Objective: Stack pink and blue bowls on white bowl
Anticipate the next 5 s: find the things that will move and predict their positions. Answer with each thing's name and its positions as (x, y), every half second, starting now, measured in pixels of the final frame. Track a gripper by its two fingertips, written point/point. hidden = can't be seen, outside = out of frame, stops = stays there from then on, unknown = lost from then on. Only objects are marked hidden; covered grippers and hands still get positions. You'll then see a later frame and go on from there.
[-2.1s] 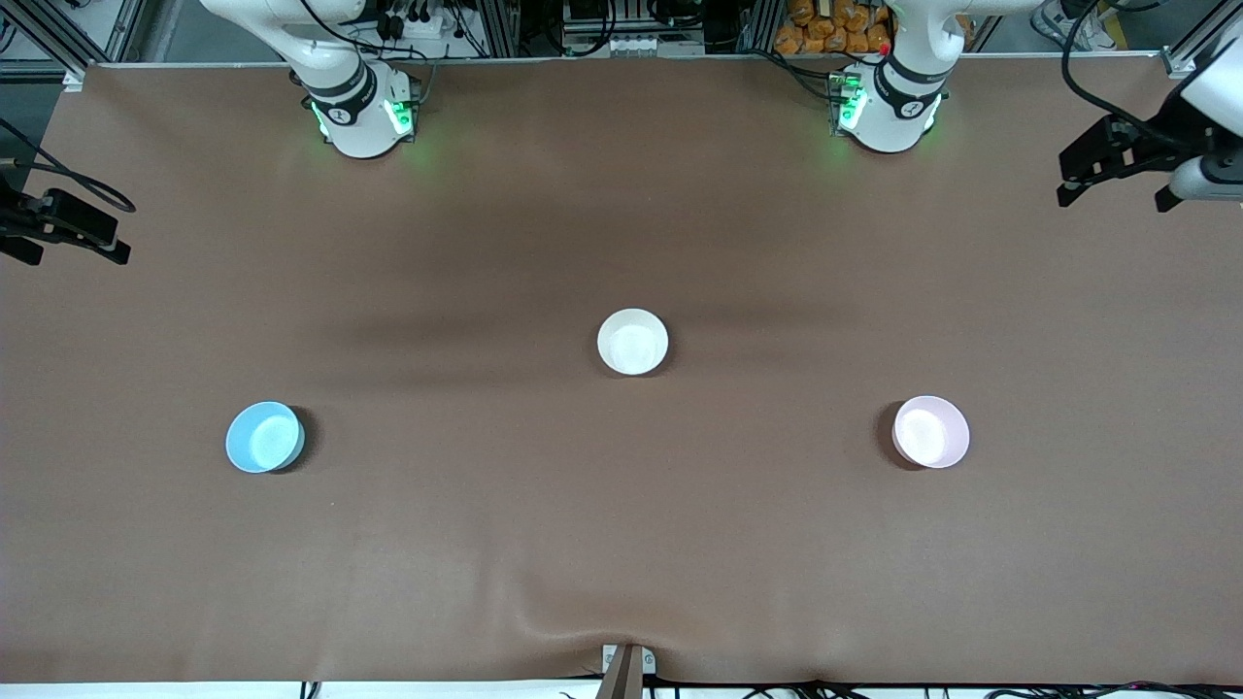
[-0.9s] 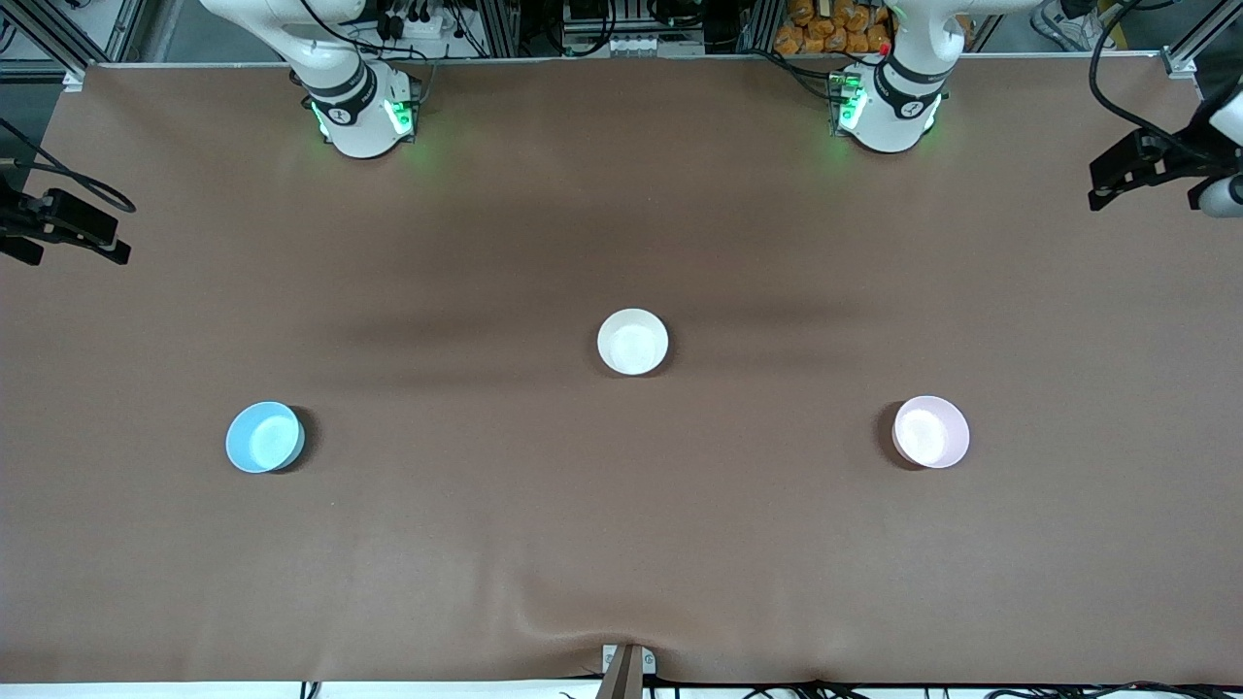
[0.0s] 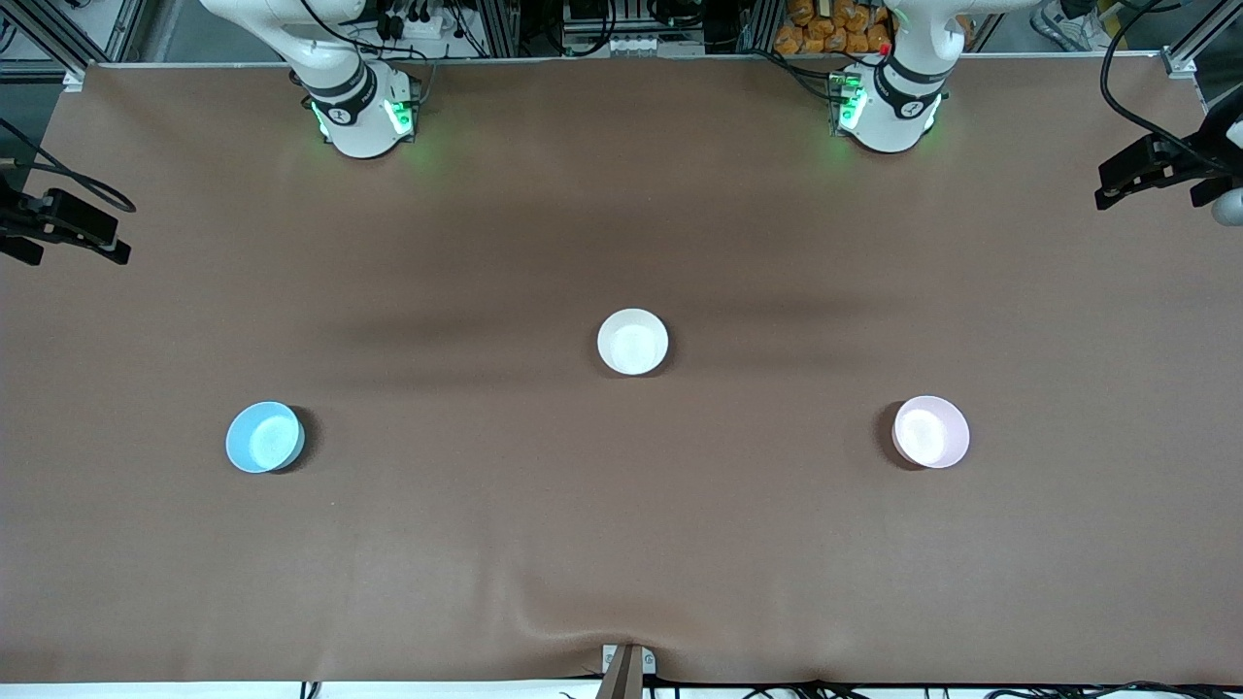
pink bowl: (930, 431) (930, 431) (930, 431) (930, 431) (930, 431) (930, 431) (930, 431) (931, 429) (926, 418) (859, 381) (741, 325)
robot's left gripper: (1102, 202)/(1189, 198) (1091, 208)/(1176, 205) (1061, 255)/(1140, 254) (1023, 298)/(1093, 297) (989, 352)/(1053, 352) (956, 401)/(1012, 401) (952, 420)/(990, 419) (952, 425)/(974, 424) (963, 426)/(965, 426) (923, 374)/(925, 374) (785, 320)/(786, 320)
robot's right gripper: (43, 257)/(124, 256) (43, 257)/(124, 256) (43, 257)/(124, 256) (44, 257)/(125, 256) (47, 258)/(128, 256) (47, 258)/(129, 256) (47, 258)/(128, 256) (45, 258)/(126, 257) (44, 260)/(125, 260) (68, 287)/(144, 286) (118, 322)/(187, 321)

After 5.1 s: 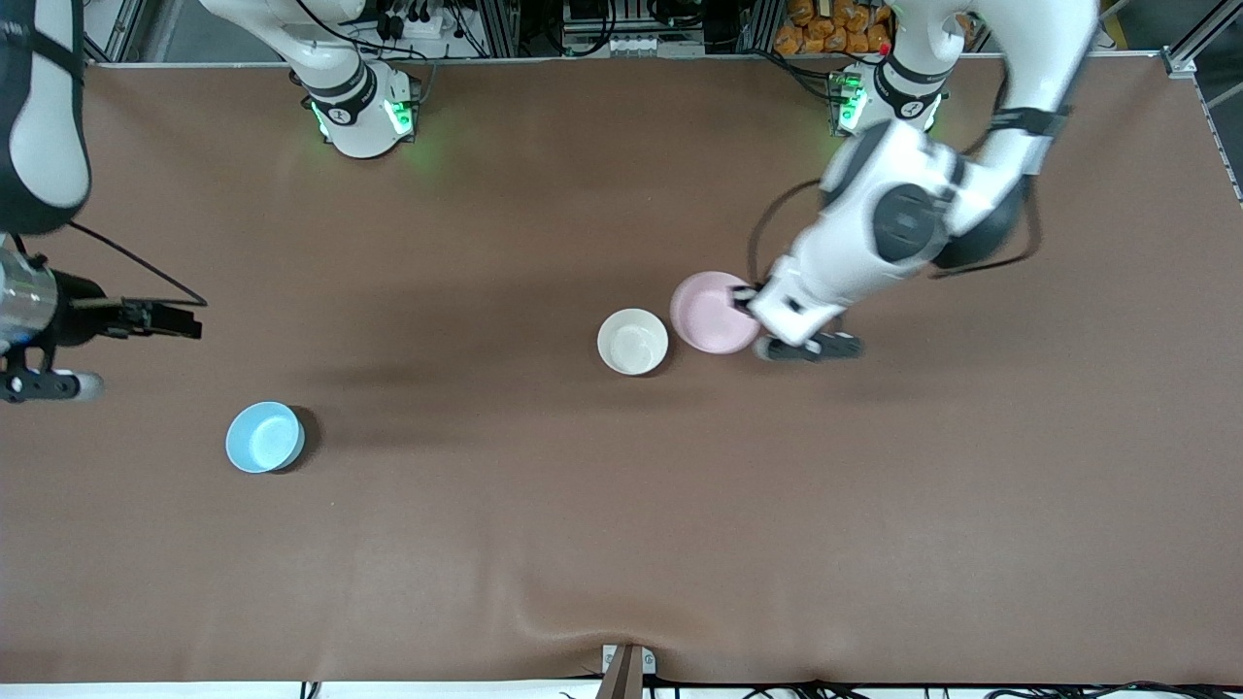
pink bowl: (715, 313) (678, 315) (642, 318) (632, 326) (633, 332) stops
blue bowl: (264, 437) (264, 437) (264, 437) (264, 437) (265, 436) (268, 436) (270, 435) (297, 408) (337, 377) (469, 350) (606, 326)
robot's left gripper: (749, 309)/(751, 309) (664, 295)/(665, 295) (660, 308)/(661, 308) (665, 320)/(666, 320) (661, 324)/(662, 324) (654, 344)/(683, 339) (788, 313)/(850, 293) (910, 284)/(986, 274) (1000, 255)/(1083, 254) (1049, 217)/(1134, 212) (1046, 217)/(1131, 213)
robot's right gripper: (128, 330)/(195, 330) (133, 350)/(195, 354) (162, 391)/(221, 395) (195, 421)/(248, 426) (214, 426)/(263, 432) (226, 428)/(255, 433) (240, 431)/(242, 432) (241, 419)/(242, 419) (301, 381)/(303, 381) (452, 345)/(454, 346) (575, 320)/(577, 320)

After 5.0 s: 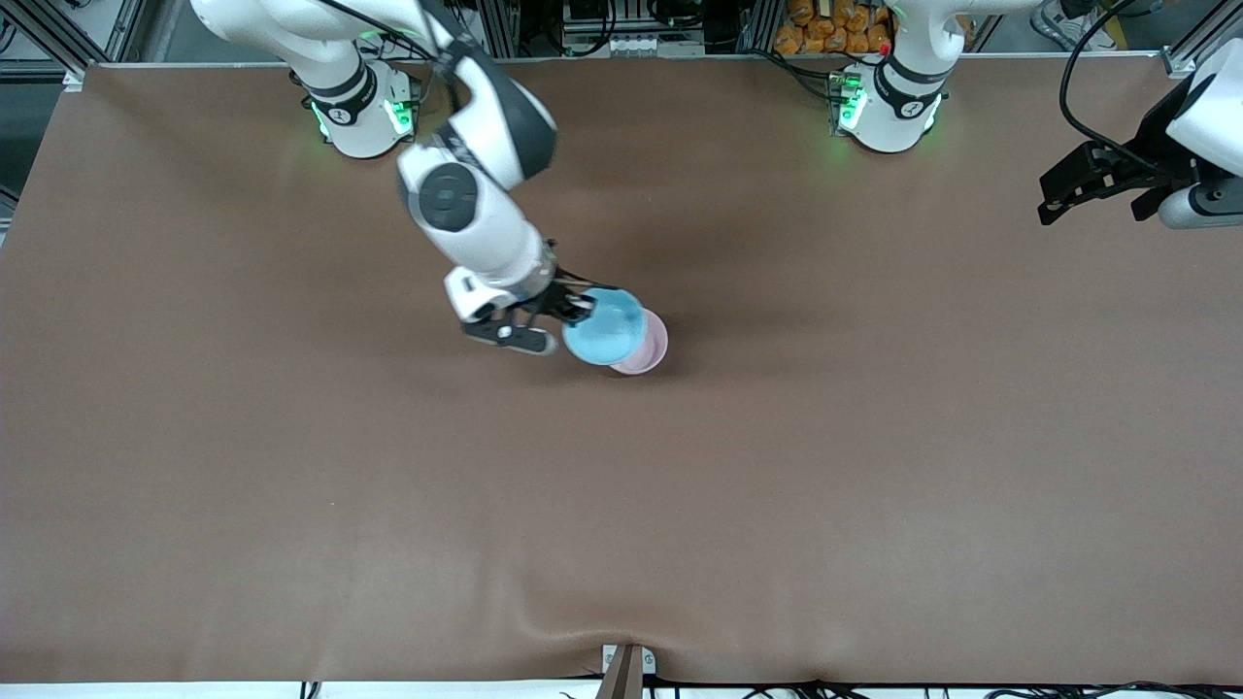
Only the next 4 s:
blue bowl: (604, 326) (629, 328) (633, 335) stops
robot's right gripper: (568, 320)/(570, 320) (607, 316)/(608, 317) (601, 324)/(603, 324) (582, 338)/(612, 347) (434, 372)/(493, 382) (252, 368)/(317, 374) (150, 286)/(222, 289) (77, 228)/(154, 228) (71, 222)/(149, 223)

